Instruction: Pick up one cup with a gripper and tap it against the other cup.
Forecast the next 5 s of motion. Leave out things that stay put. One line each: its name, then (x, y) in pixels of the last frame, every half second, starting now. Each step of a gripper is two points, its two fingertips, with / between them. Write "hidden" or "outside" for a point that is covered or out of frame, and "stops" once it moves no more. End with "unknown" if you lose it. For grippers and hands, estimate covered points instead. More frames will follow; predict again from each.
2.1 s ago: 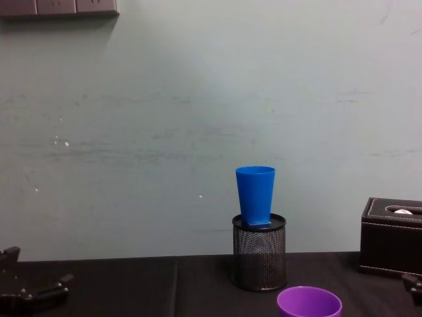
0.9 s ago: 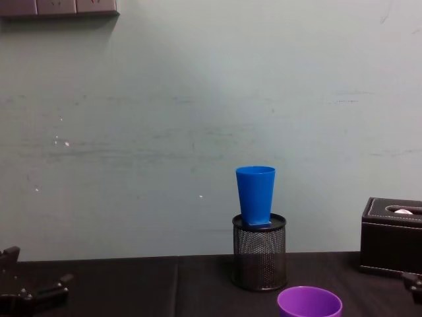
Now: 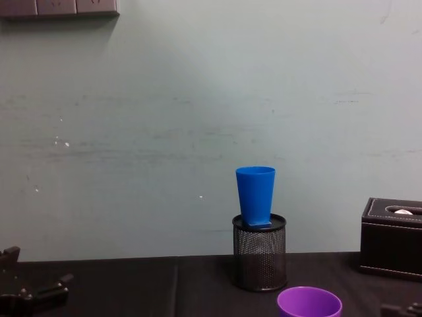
purple cup: (309, 316) (309, 316) (309, 316) (309, 316) (309, 316) (309, 316) (309, 316) (309, 316) (310, 288) (310, 241) (311, 194)
robot's right gripper: outside outside/(351, 314) outside/(327, 304) outside/(319, 297) outside/(320, 297) outside/(320, 297) outside/(320, 297) outside/(318, 298) outside/(315, 300) (295, 263)/(318, 241) (294, 180)/(315, 164)

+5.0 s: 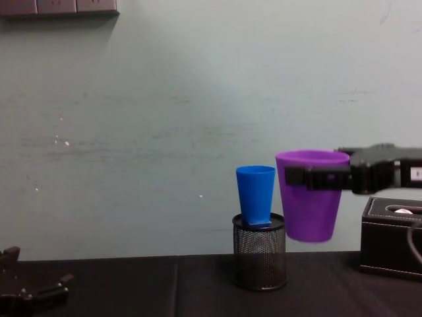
purple cup: (311, 194) (310, 187) (308, 179) (307, 175) (307, 175) (303, 177) (297, 180) (278, 178) (270, 173) (268, 170) (267, 166)
robot's right gripper: (294, 180)/(315, 164) (289, 160)/(310, 146) (289, 160)/(311, 146) (289, 160)/(311, 146) (289, 160)/(311, 146) (289, 160)/(311, 146) (286, 165)/(308, 152) (262, 164)/(284, 154) (255, 161)/(277, 150) (256, 159)/(277, 148) (253, 155)/(274, 146)

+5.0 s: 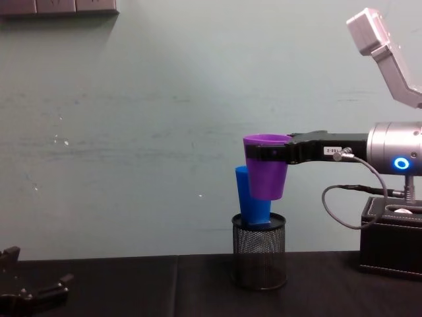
purple cup: (267, 166) (262, 168) (261, 166) (261, 164) (259, 161) (258, 158) stops
robot's right gripper: (253, 155)/(274, 146) (248, 160)/(270, 150) (247, 156)/(269, 145) (246, 154)/(268, 144) (245, 151)/(267, 141) (244, 148)/(266, 137) stops

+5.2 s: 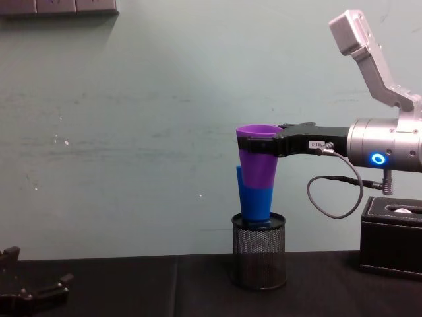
purple cup: (258, 156) (257, 159) (257, 158) (271, 162) (290, 183) (298, 197) (298, 200) (298, 203) (298, 203) (296, 207) (308, 267)
robot's right gripper: (245, 146)/(267, 136) (245, 146)/(267, 136) (242, 146)/(264, 136) (256, 146)/(277, 135) (277, 167)/(297, 153) (281, 192)/(301, 176) (282, 190)/(301, 174) (282, 190)/(302, 174) (282, 190)/(301, 174) (280, 195)/(299, 178) (291, 255)/(310, 235)

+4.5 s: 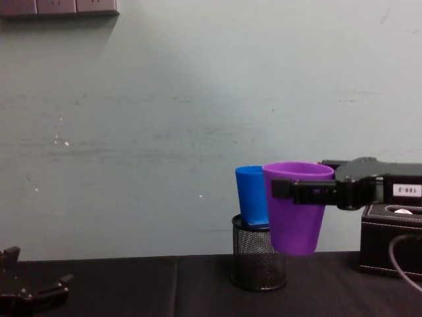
purple cup: (296, 207) (308, 267) (310, 290) (313, 311) (313, 314) stops
robot's right gripper: (280, 195)/(299, 178) (291, 255)/(310, 235) (297, 302)/(316, 276) outside/(316, 291) outside/(316, 296) outside/(321, 291) (292, 302)/(319, 265) (338, 238)/(383, 225) (351, 267)/(399, 255) stops

